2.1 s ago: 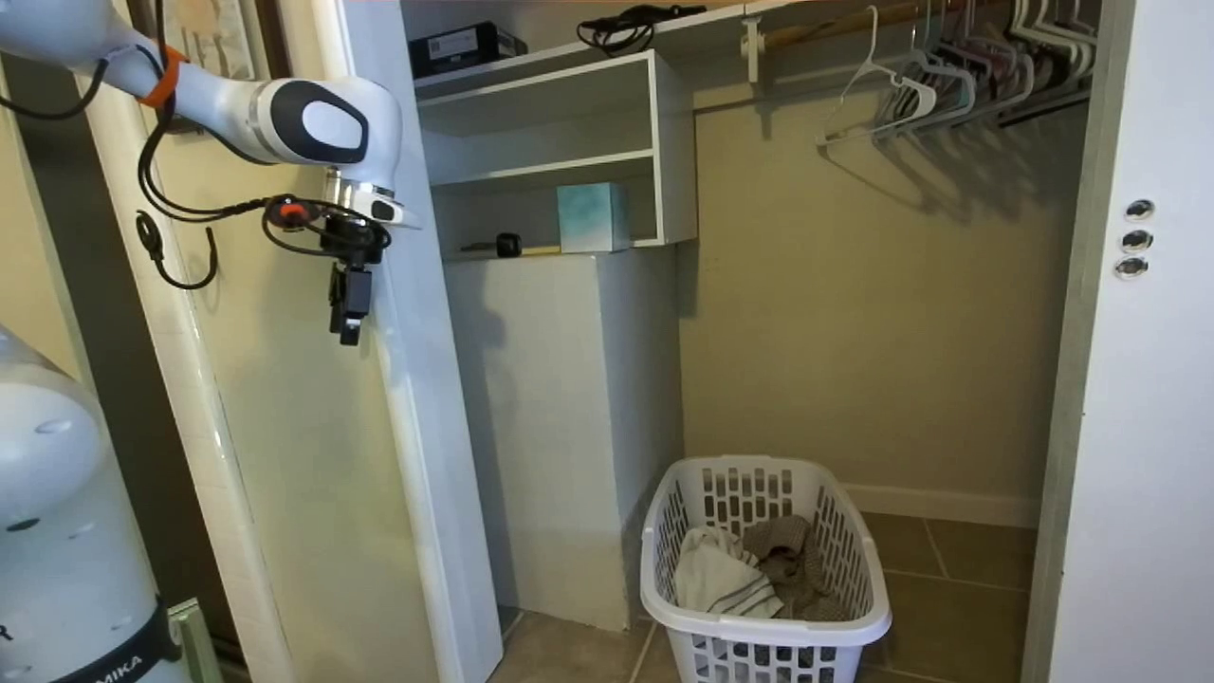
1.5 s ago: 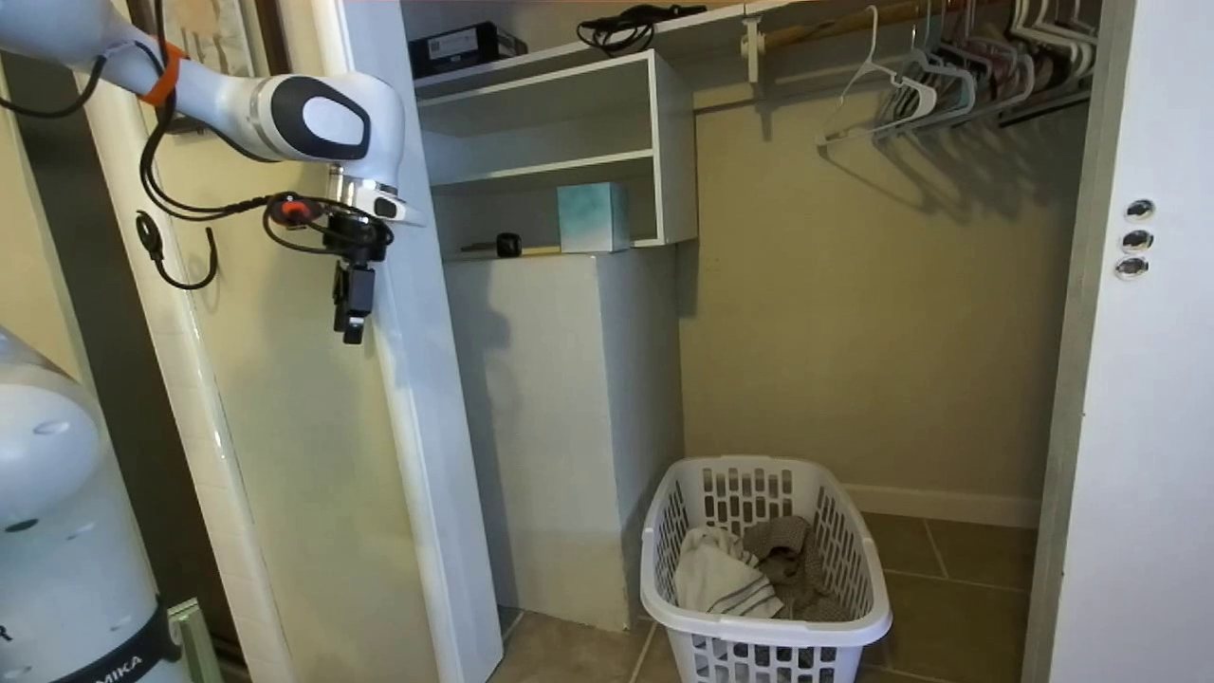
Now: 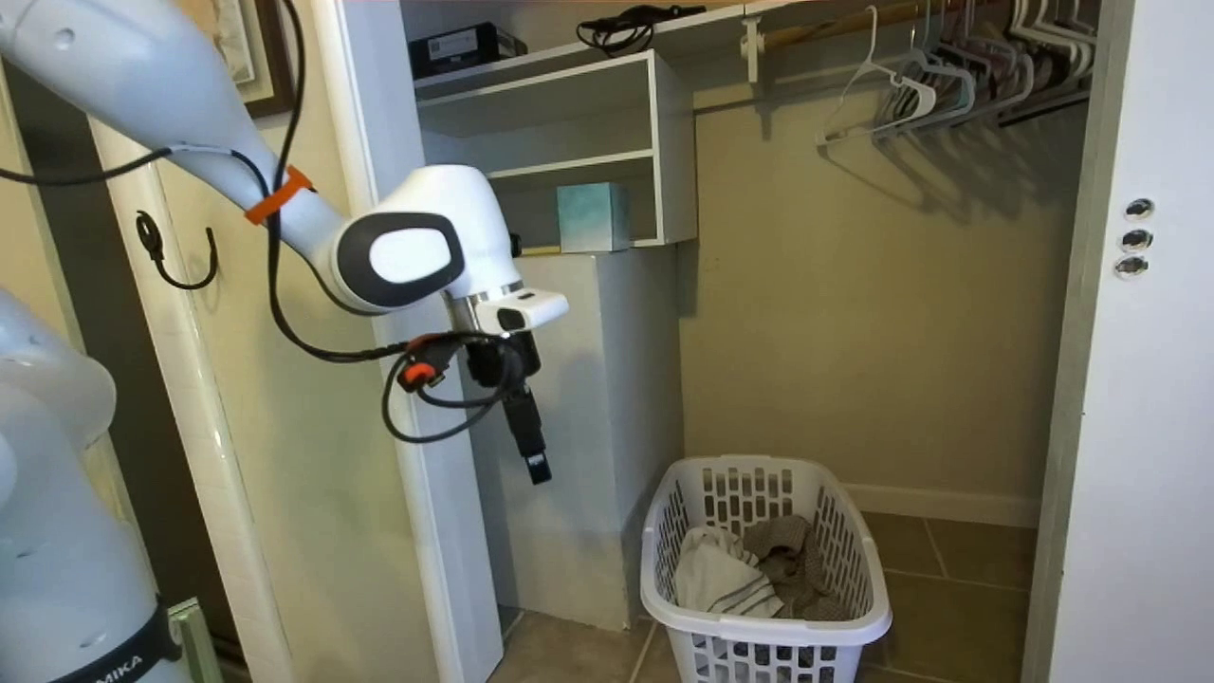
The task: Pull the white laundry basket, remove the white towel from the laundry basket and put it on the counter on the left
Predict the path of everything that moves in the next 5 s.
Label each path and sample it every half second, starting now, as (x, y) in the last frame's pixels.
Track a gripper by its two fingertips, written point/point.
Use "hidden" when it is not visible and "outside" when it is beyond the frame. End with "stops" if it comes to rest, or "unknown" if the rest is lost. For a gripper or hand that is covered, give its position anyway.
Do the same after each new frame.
gripper: (544, 475)/(536, 449) (549, 478)/(541, 451) (548, 478)/(540, 451) (569, 513)/(564, 477) (617, 570)/(614, 523) (661, 623)/(657, 574) (680, 639)/(675, 590) (681, 642)/(677, 593) (686, 666)/(688, 615) (695, 646)/(703, 595) (696, 659)/(704, 623)

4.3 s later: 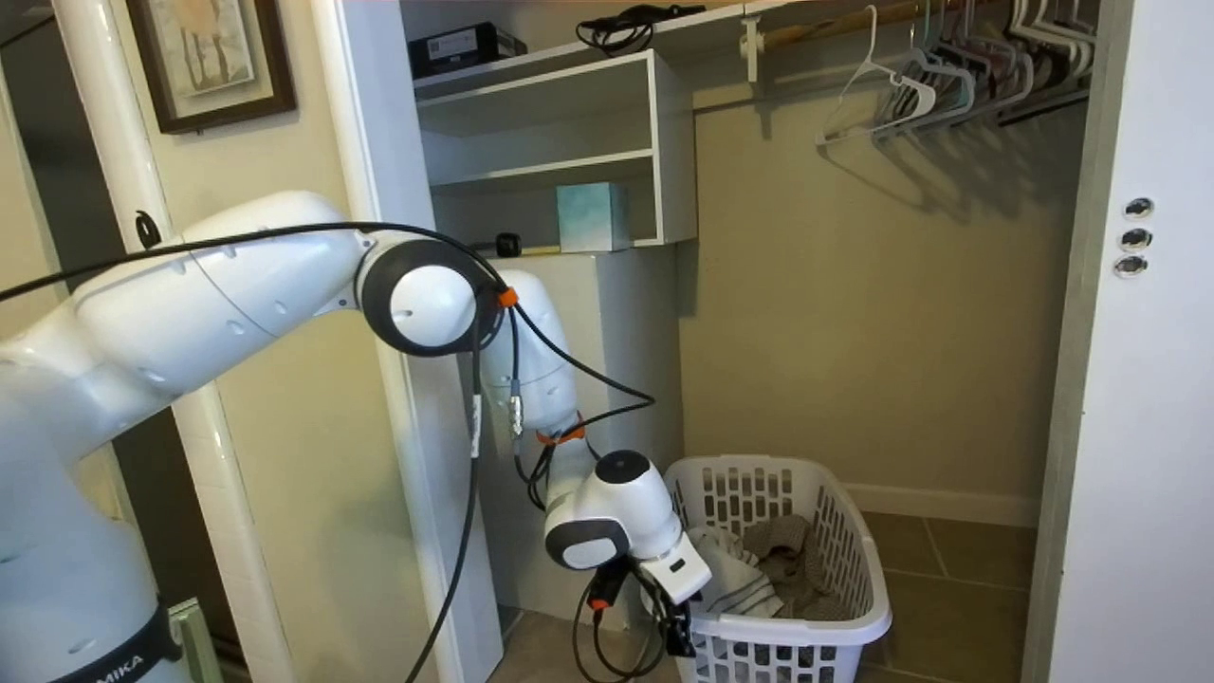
white laundry basket: (764, 575) (764, 575) (763, 579) (746, 594) (730, 610) (720, 621) (723, 623) (725, 622) (721, 619) stops
white striped towel: (723, 581) (723, 581) (721, 584) (708, 605) (695, 626) (687, 640) stops
gripper: (690, 652)/(697, 601) (699, 657)/(708, 612) (690, 648)/(694, 631) (673, 652)/(674, 650) (637, 680)/(638, 678) outside outside outside outside outside/(615, 661) (650, 654)/(664, 595)

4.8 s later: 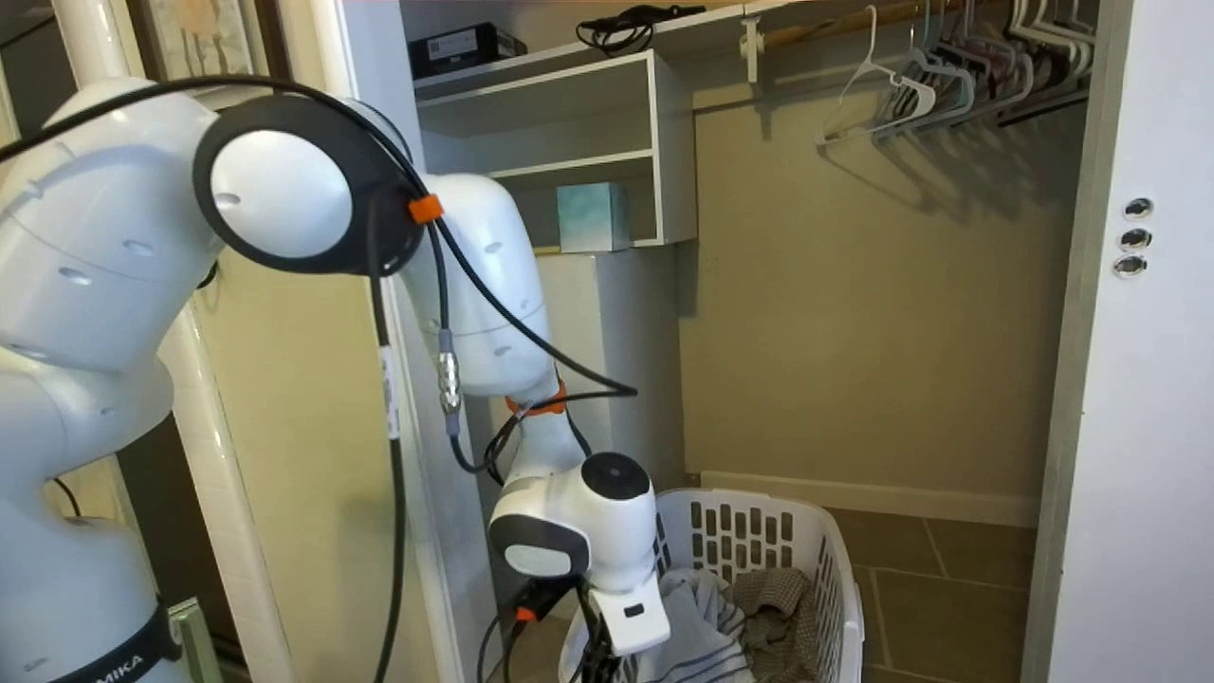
gripper: outside/(631, 636) (692, 589)/(688, 535) (686, 575)/(670, 527) (689, 577)/(673, 530) (672, 603)/(648, 558) (686, 604)/(649, 574) (712, 617)/(668, 603) (702, 568)/(660, 565) (690, 587)/(647, 582) (694, 610)/(653, 607) (675, 618)/(658, 617)

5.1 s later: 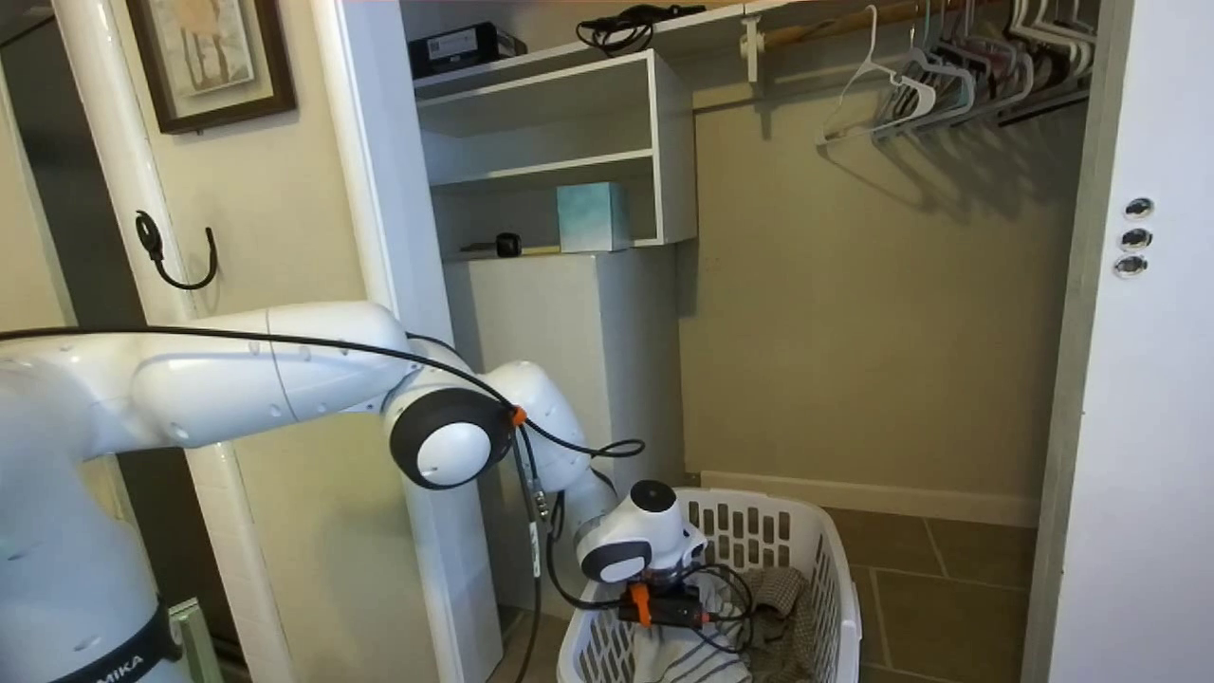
white striped towel: (689, 643) (687, 643) (687, 638) (686, 616) (681, 565) (673, 507) (660, 415) (645, 383) (650, 348) (639, 266) (633, 247)
gripper: (672, 619)/(659, 618) (660, 626)/(657, 625) (672, 612)/(669, 611) (687, 553)/(684, 552) (677, 472)/(674, 471) (665, 376)/(662, 375) (648, 275)/(646, 274) (633, 249)/(630, 247) (638, 229)/(635, 228) (616, 116)/(613, 115) (611, 116)/(608, 116)

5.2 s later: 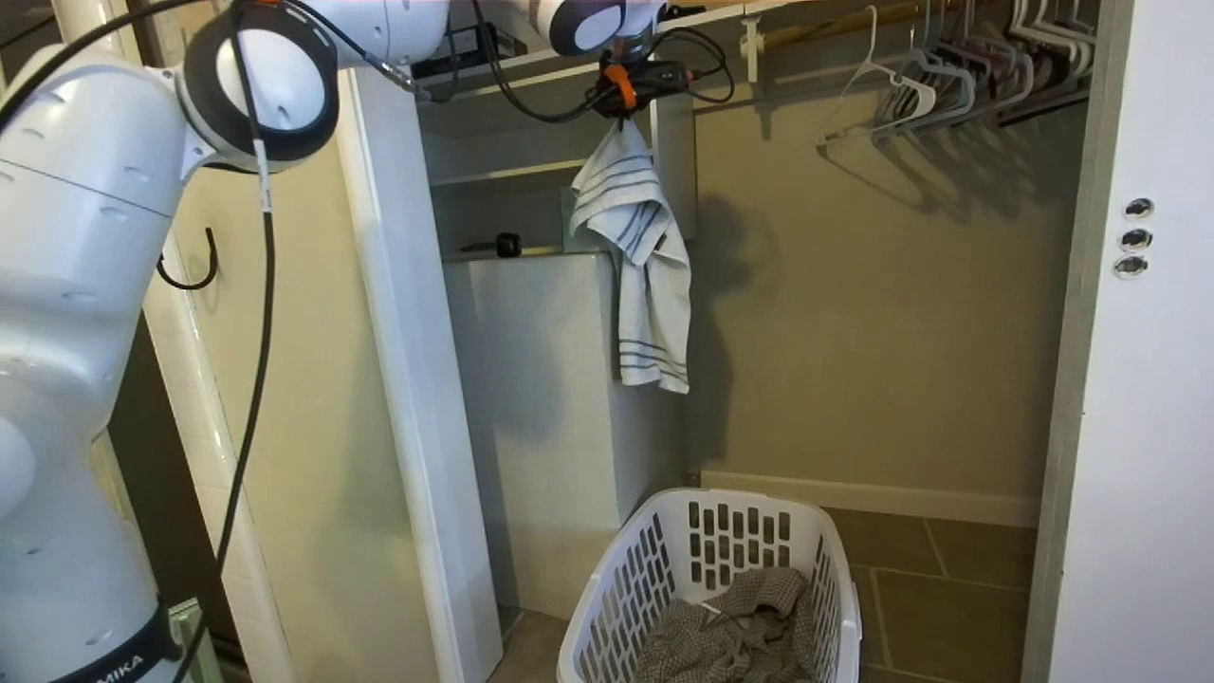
white striped towel: (635, 252) (635, 259) (635, 267) (622, 256) (606, 243) (592, 232) (593, 240) stops
light blue tissue box: (592, 216) (583, 216) (574, 216) (555, 220) (534, 224) (514, 228) stops
gripper: (627, 127)/(625, 128) (654, 153)/(651, 154) (612, 164)/(610, 165) (554, 156)/(551, 156) (525, 136)/(522, 136) (525, 136)/(523, 136) (561, 188)/(558, 188) (562, 192)/(560, 192) (580, 220)/(578, 220) (578, 228)/(570, 230) (599, 198)/(568, 205)

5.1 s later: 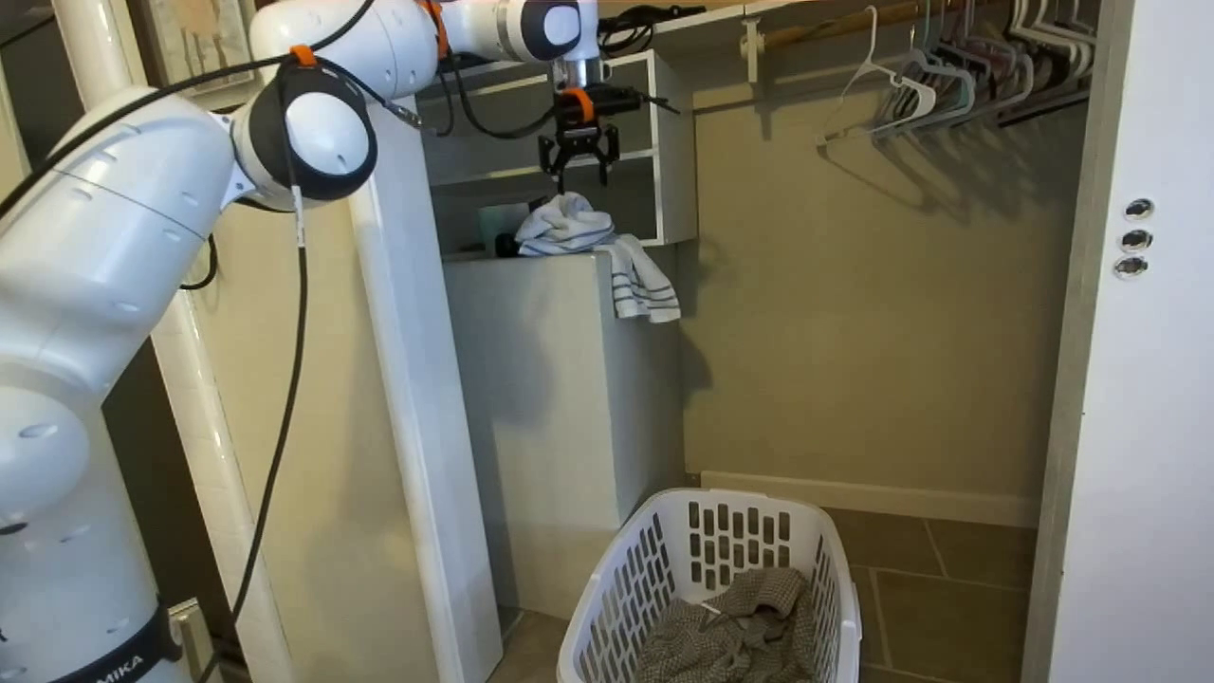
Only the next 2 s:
gripper: (604, 186)/(566, 194) (600, 151)/(548, 156) (589, 91)/(536, 108) (580, 83)/(538, 110) (573, 88)/(546, 109)

